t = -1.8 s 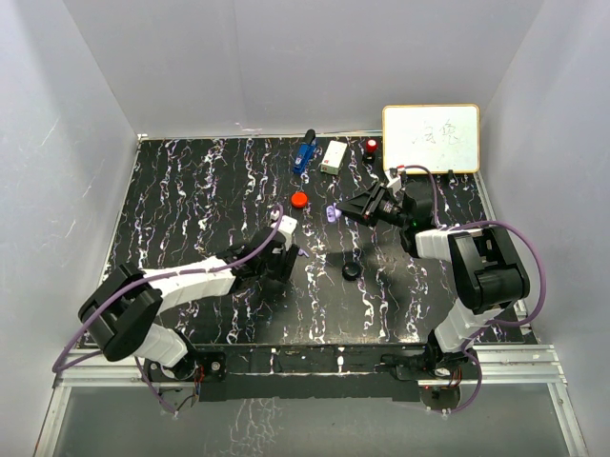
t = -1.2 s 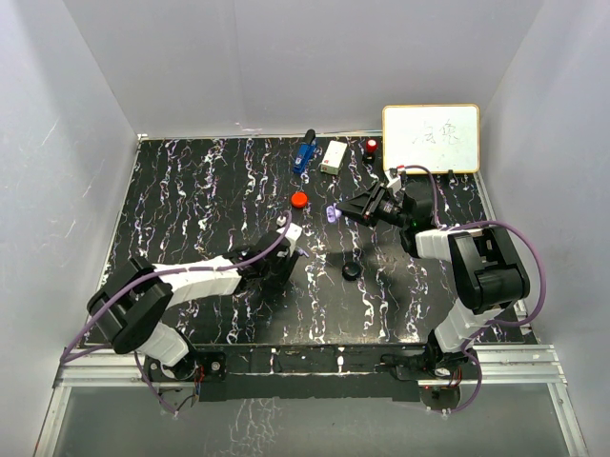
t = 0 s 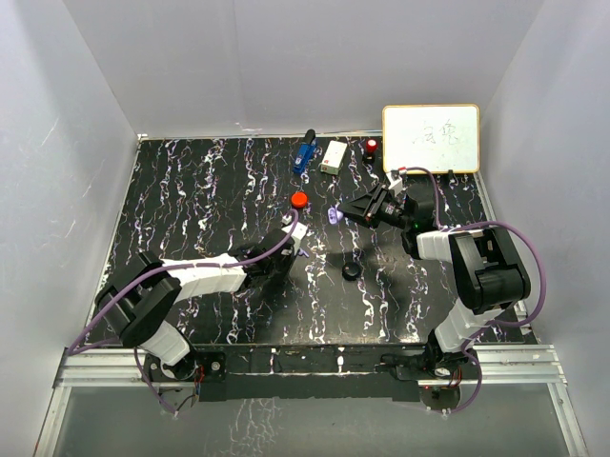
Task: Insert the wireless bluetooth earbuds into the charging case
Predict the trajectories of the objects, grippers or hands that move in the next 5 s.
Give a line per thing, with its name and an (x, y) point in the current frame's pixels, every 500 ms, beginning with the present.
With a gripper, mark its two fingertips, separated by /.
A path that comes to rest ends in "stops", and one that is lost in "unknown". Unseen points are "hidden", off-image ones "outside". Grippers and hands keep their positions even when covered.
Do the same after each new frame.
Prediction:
robot's left gripper: (285, 267)/(288, 269) (284, 265)/(287, 267) (302, 214)/(304, 215) (321, 199)/(323, 201) (324, 197)/(326, 198) (326, 198)/(328, 199) (328, 200)/(330, 202) (329, 203)/(331, 204) stops

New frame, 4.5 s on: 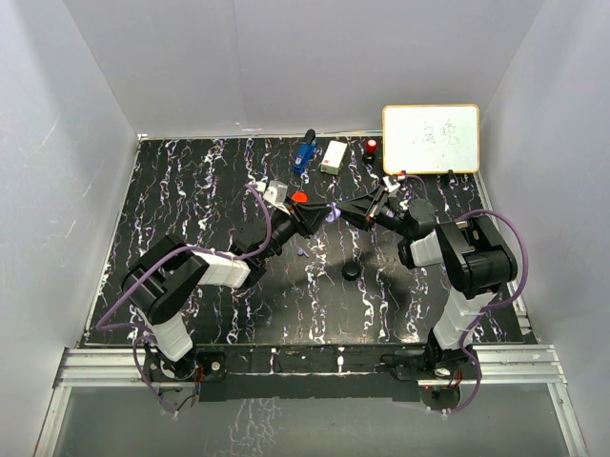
robot's left gripper: (329, 207)/(331, 208) (329, 207)/(333, 209) (312, 198)/(328, 206) (286, 213)/(305, 217) (280, 248)/(301, 253) (279, 250)/(300, 259) (282, 247)/(302, 258) (285, 243)/(305, 254) (284, 241)/(303, 251) (279, 238)/(299, 248) (274, 235)/(294, 244)

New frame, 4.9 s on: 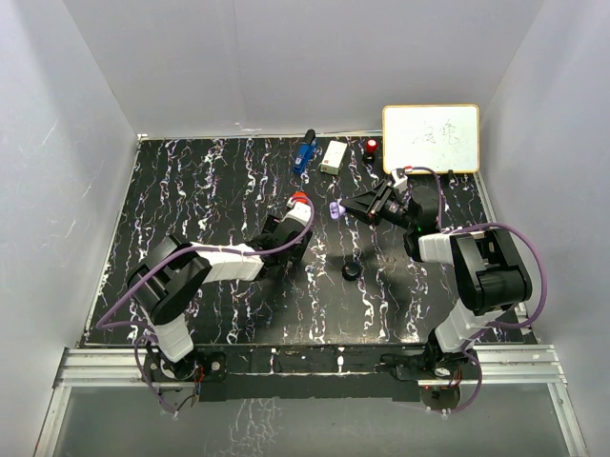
robot's left gripper: (275, 236)/(295, 245) (267, 233)/(287, 241) (257, 232)/(277, 240) (272, 221)/(289, 225) (280, 233)/(292, 235) (281, 236)/(292, 239) (283, 237)/(294, 239) (287, 237)/(291, 238) (288, 238)/(291, 238) (295, 209)/(298, 210) (308, 201)/(310, 202)

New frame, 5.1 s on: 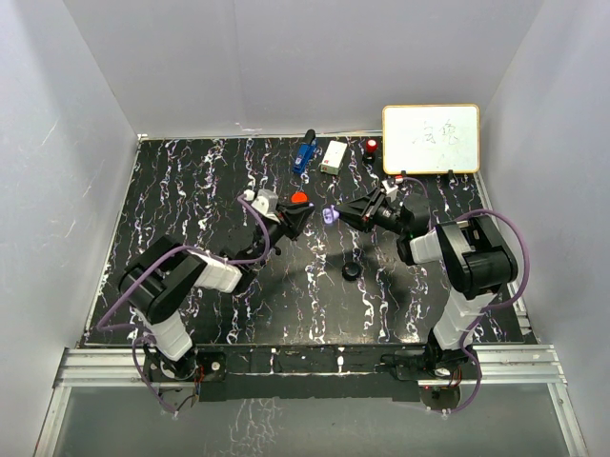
purple earbud: (312, 205) (325, 208) (327, 206) (328, 203) (329, 202) (330, 203) (330, 204) stops
robot's left gripper: (312, 205)/(314, 207) (326, 209)/(327, 211) (328, 206)/(330, 209) (329, 202)/(331, 204) (329, 202)/(331, 204) (330, 203)/(332, 205) (330, 204)/(332, 206) (330, 205)/(332, 208) stops

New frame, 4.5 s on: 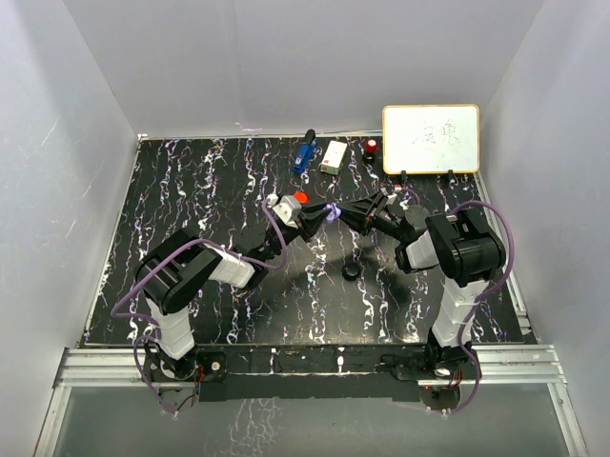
robot's left gripper: (330, 207)/(332, 209) (327, 209)/(329, 211) (324, 206)/(332, 215) (306, 192)/(322, 204) (321, 201)/(335, 210) (327, 210)/(339, 218) (317, 199)/(333, 208) (321, 204)/(336, 212) (325, 205)/(339, 213) (325, 207)/(339, 214) (322, 212)/(336, 220)

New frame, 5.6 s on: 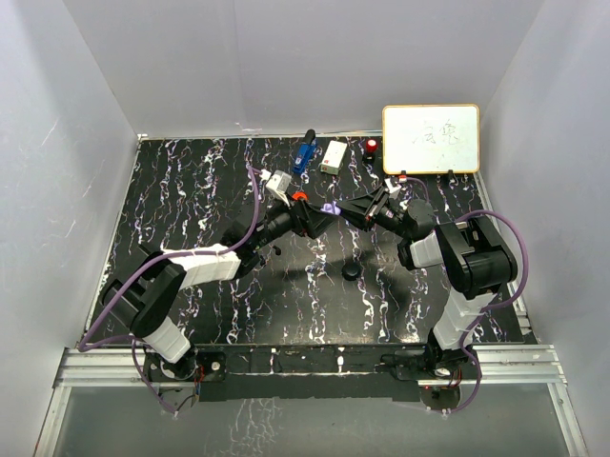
robot's left gripper: (323, 209)/(337, 217) (324, 210)/(337, 218) (324, 210)/(337, 218) (325, 210)/(337, 218) (326, 211)/(338, 219) (327, 212)/(339, 219) (326, 211)/(339, 219) (302, 204)/(323, 211) (306, 220)/(331, 235) (305, 205)/(334, 219) (303, 195)/(333, 207)

